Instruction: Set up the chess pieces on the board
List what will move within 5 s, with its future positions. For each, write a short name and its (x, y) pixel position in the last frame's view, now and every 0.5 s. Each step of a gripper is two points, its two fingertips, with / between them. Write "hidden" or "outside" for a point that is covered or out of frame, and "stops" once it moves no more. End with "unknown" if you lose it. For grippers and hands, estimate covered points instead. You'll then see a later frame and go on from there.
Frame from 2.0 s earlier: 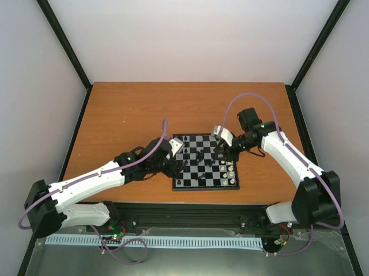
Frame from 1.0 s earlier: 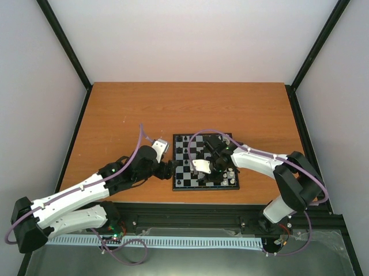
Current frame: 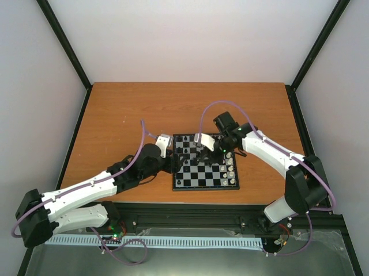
black chess piece: (197, 159) (196, 157) (195, 155) (192, 153) (188, 152) hidden hidden hidden hidden hidden (179, 163)
left gripper: (187, 158)/(185, 166) (191, 155)/(189, 162) (195, 152)/(193, 158) (193, 152)/(192, 155) (187, 155)/(185, 157) (185, 162)/(183, 163) (186, 163)/(184, 163) (183, 163)/(180, 163) (181, 163)/(178, 164) (182, 165)/(177, 164) (183, 158)/(178, 161)
right gripper: (196, 158)/(198, 160) (196, 156)/(197, 159) (196, 154)/(197, 157) (201, 151)/(204, 157) (210, 150)/(214, 155) stops

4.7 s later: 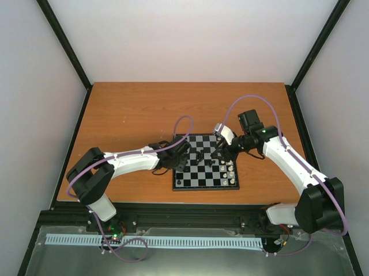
left gripper: (183, 166)/(176, 163) (183, 151)/(179, 159) (175, 150)/(172, 159) (159, 144)/(157, 153) stops
right gripper: (210, 154)/(215, 158) (212, 151)/(217, 156) (201, 155)/(208, 159) (199, 156)/(205, 160) stops

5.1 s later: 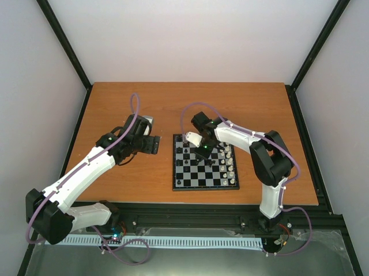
black pawn: hidden hidden (200, 158) hidden hidden hidden hidden (187, 175) stops
left gripper: (159, 144)/(157, 152) (159, 144)/(157, 152) (159, 144)/(157, 152) (159, 144)/(156, 152) (159, 144)/(156, 152) (159, 144)/(156, 152) (159, 144)/(156, 152) (159, 144)/(156, 152) (164, 147)/(161, 155) (191, 154)/(185, 161) (208, 158)/(201, 163)
right gripper: (198, 156)/(203, 159) (199, 157)/(202, 158) (196, 160)/(199, 161) (190, 171)/(193, 172) (189, 174)/(192, 174) (188, 174)/(191, 175) (188, 175)/(190, 175) (185, 175)/(190, 176) (204, 155)/(209, 158) (236, 137)/(240, 142) (240, 140)/(244, 144)

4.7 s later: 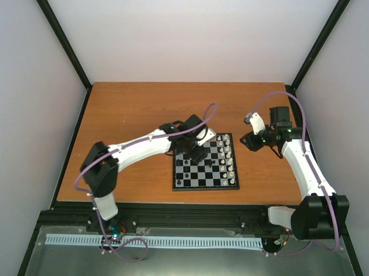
black knight: (211, 163) (211, 163) (211, 163) hidden hidden hidden (212, 150) (212, 150) (212, 150) (207, 151) (199, 153)
left gripper: (205, 157)/(198, 163) (209, 159)/(203, 164) (213, 161)/(207, 164) (213, 162)/(209, 164) (209, 164)/(206, 166) (206, 165)/(203, 167) (209, 156)/(207, 158) (212, 150)/(210, 152) (212, 149)/(210, 153) (197, 138)/(194, 146) (168, 120)/(166, 131)
right gripper: (240, 140)/(244, 144) (240, 140)/(244, 144) (241, 140)/(245, 144) (240, 140)/(244, 144) (239, 140)/(242, 145) (234, 140)/(237, 145) (221, 143)/(224, 148) (212, 146)/(214, 151) (210, 148)/(212, 151) (206, 150)/(208, 152) (198, 152)/(201, 155)

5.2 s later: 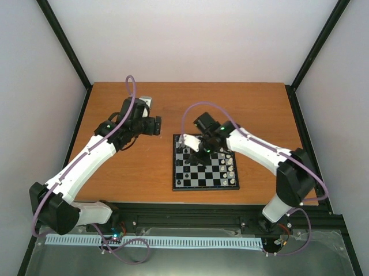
black knight: (188, 162) hidden hidden hidden hidden (179, 175) stops
left gripper: (161, 121)/(160, 133) (158, 120)/(156, 132) (158, 120)/(156, 132) (158, 121)/(156, 132) (158, 121)/(156, 132) (158, 121)/(157, 132) (161, 123)/(158, 134) (173, 137)/(168, 146) (186, 151)/(178, 157) (202, 159)/(193, 161) (204, 165)/(195, 165)
right gripper: (187, 160)/(189, 163) (179, 172)/(182, 173) (179, 174)/(182, 175) (179, 174)/(182, 175) (178, 174)/(181, 175) (178, 175)/(181, 176) (181, 173)/(187, 175) (206, 159)/(211, 163) (232, 145)/(236, 151) stops

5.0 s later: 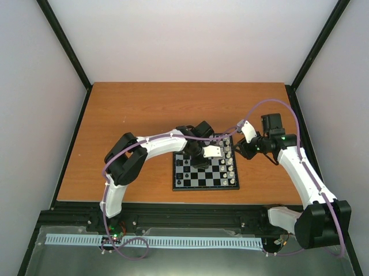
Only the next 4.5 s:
left gripper: (204, 165)/(195, 166) (202, 166)/(195, 166) (201, 167)/(195, 167) (201, 166)/(197, 166) (197, 168)/(194, 168) (198, 170)/(195, 170) (199, 169)/(196, 170) (200, 169)/(198, 171) (207, 158)/(205, 160) (208, 156)/(206, 159)
right gripper: (234, 145)/(237, 151) (234, 145)/(237, 151) (234, 145)/(237, 151) (234, 145)/(237, 151) (234, 145)/(237, 152) (234, 145)/(237, 152) (227, 146)/(229, 151) (219, 146)/(221, 151) (209, 153)/(212, 157) (207, 154)/(209, 159)

